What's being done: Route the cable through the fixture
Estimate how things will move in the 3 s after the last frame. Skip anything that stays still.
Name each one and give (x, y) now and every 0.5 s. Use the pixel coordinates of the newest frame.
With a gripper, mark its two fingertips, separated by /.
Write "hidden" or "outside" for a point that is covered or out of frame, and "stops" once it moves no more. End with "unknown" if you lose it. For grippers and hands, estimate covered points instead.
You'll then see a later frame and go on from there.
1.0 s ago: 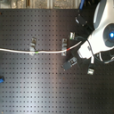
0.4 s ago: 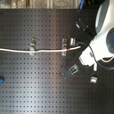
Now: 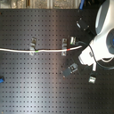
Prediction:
white cable: (50, 51) (50, 50) (53, 50) (54, 50) (53, 51) (53, 51) (52, 52)
robot's right gripper: (90, 51)/(90, 51) (90, 54)/(91, 54) (94, 50)/(95, 50) (95, 48)/(96, 47) (93, 47)/(94, 47) (91, 44)/(92, 44) (89, 47)/(90, 47)

